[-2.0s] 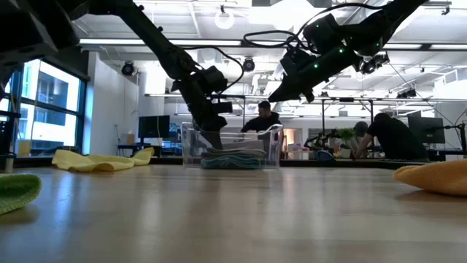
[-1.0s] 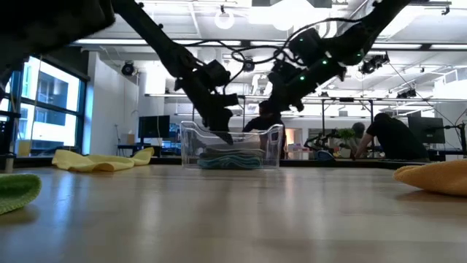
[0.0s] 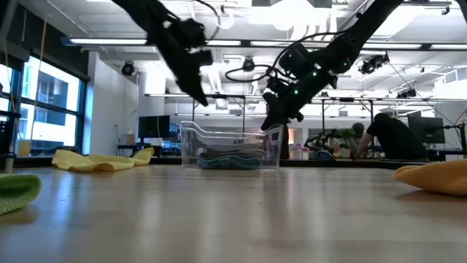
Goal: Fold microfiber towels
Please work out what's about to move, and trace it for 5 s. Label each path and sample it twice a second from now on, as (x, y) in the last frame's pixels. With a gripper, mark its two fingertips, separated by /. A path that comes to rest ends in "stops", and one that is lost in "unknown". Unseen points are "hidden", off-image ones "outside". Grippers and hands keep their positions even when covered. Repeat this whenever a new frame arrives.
yellow microfiber towel: (102, 161) (102, 161) (102, 161) (102, 161) (102, 161) (102, 158) (108, 148) (140, 122) (165, 101) stops
robot's left gripper: (205, 104)/(205, 104) (191, 133)/(191, 133) (197, 144)/(197, 144) (142, 124)/(142, 124) (98, 142)/(96, 147) (106, 166)/(107, 172) (111, 125)/(111, 125) (151, 42)/(151, 42) (164, 12)/(164, 12) (161, 6)/(161, 6) (163, 7)/(163, 7)
robot's right gripper: (261, 129)/(261, 129) (271, 105)/(271, 105) (289, 96)/(289, 96) (286, 90)/(286, 90) (286, 86)/(286, 86) (286, 85)/(286, 85) (286, 85)/(286, 85) (289, 62)/(289, 64) (241, 73)/(247, 81) (156, 78)/(176, 88) (157, 79)/(174, 88)

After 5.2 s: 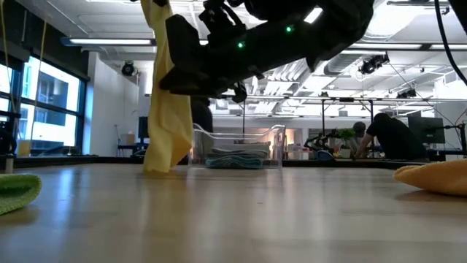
yellow microfiber towel: (169, 99) (170, 90) (183, 80) (195, 93) (201, 121) (203, 156) (220, 169) (223, 173) stops
robot's left gripper: (163, 8)/(163, 8) (159, 3)/(159, 3) outside outside (141, 57)/(141, 57) (138, 109)/(138, 111) (143, 107)/(142, 109) (144, 98)/(142, 97) (136, 96)/(133, 93) (149, 101)/(148, 100) (149, 129)/(143, 128)
robot's right gripper: (162, 85)/(170, 89) (188, 75)/(189, 75) (231, 9)/(231, 9) outside (260, 47)/(260, 47) (260, 115)/(260, 115) (270, 138)/(270, 138) (270, 143)/(271, 143) (273, 143)/(276, 140) (280, 142)/(280, 142) (318, 148)/(318, 148)

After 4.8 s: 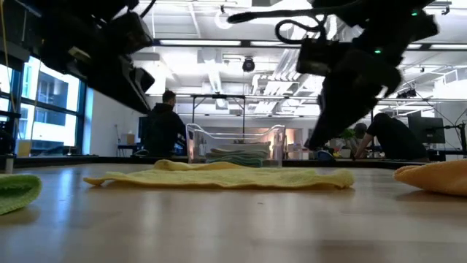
yellow microfiber towel: (220, 176) (220, 176) (220, 176) (215, 162) (210, 148) (208, 142) (209, 126) (200, 134) (211, 148) (223, 162) (223, 162)
robot's left gripper: (149, 114)/(148, 113) (143, 135)/(128, 134) (133, 166)/(106, 177) (121, 174)/(120, 175) (156, 84)/(156, 84) (153, 81)/(153, 81) (125, 55)/(125, 55) (95, 88)/(95, 88) (97, 85)/(81, 82) (118, 156)/(116, 156) (145, 152)/(144, 152)
robot's right gripper: (309, 149)/(309, 149) (322, 147)/(322, 147) (316, 143)/(316, 143) (325, 131)/(325, 131) (325, 124)/(312, 126) (326, 177)/(325, 165) (345, 145)/(345, 145) (337, 120)/(337, 120) (340, 138)/(340, 138) stops

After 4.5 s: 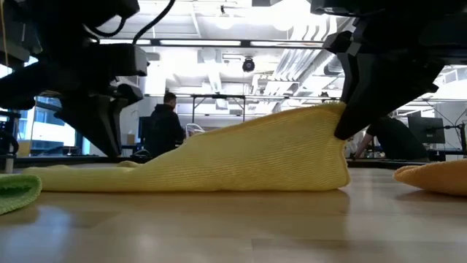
yellow microfiber towel: (223, 162) (223, 162) (223, 162) (222, 162) (222, 162) (222, 162) (222, 162) (221, 162) (218, 160) (211, 156) (204, 153)
robot's left gripper: (118, 156)/(116, 156) (145, 152)/(144, 152) (134, 133)/(134, 133) (135, 170)/(135, 170) (153, 152)/(153, 152) (131, 106)/(128, 104) (91, 165)/(62, 161) (75, 185)/(63, 185) (83, 152)/(83, 152) (116, 108)/(116, 108) (120, 136)/(120, 136)
robot's right gripper: (340, 136)/(340, 136) (338, 135)/(338, 135) (337, 135)/(337, 135) (335, 134)/(335, 134) (335, 134)/(335, 134) (334, 137)/(334, 137) (333, 136)/(333, 136) (333, 136)/(333, 136) (337, 137)/(337, 137) (342, 109)/(342, 109) (306, 135)/(306, 135)

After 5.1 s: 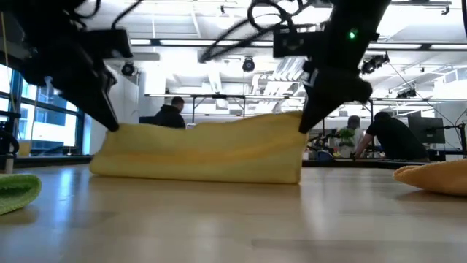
yellow microfiber towel: (202, 152) (203, 150) (203, 149) (202, 148) (179, 137) (186, 153) (187, 165) (184, 170) stops
robot's left gripper: (119, 130)/(119, 130) (76, 122)/(62, 116) (101, 147)/(81, 148) (88, 160)/(82, 160) (51, 104)/(50, 104) (116, 123)/(116, 123) (126, 149)/(126, 149) (121, 140)/(119, 144) (116, 139)/(116, 139) (120, 150)/(115, 150) (114, 166)/(110, 166)
robot's right gripper: (303, 131)/(303, 131) (304, 120)/(304, 120) (303, 111)/(303, 111) (303, 111)/(303, 111) (347, 126)/(347, 126) (296, 127)/(296, 127) (279, 153)/(279, 153) (289, 143)/(288, 137) (286, 159)/(287, 158) (281, 159)/(285, 158) (279, 166)/(280, 166)

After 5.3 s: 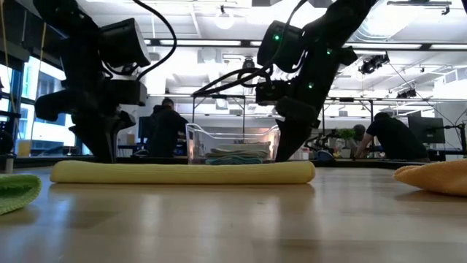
yellow microfiber towel: (182, 172) (178, 171) (175, 169) (174, 169) (173, 170) (173, 170) (173, 170) (186, 170) (199, 170) (212, 170) (215, 172)
robot's left gripper: (112, 166)/(111, 166) (111, 159)/(111, 159) (114, 151)/(114, 151) (114, 151)/(114, 151) (114, 146)/(111, 149) (121, 152)/(121, 152) (117, 172)/(117, 172) (121, 172)/(121, 172) (146, 126)/(146, 126) (125, 163)/(125, 163) (123, 172)/(123, 172)
robot's right gripper: (278, 165)/(278, 165) (270, 158)/(270, 158) (268, 154)/(268, 154) (261, 154)/(261, 154) (265, 137)/(270, 136) (251, 149)/(251, 149) (262, 172)/(262, 172) (275, 175)/(275, 175) (258, 125)/(258, 125) (238, 165)/(238, 165) (303, 147)/(303, 147)

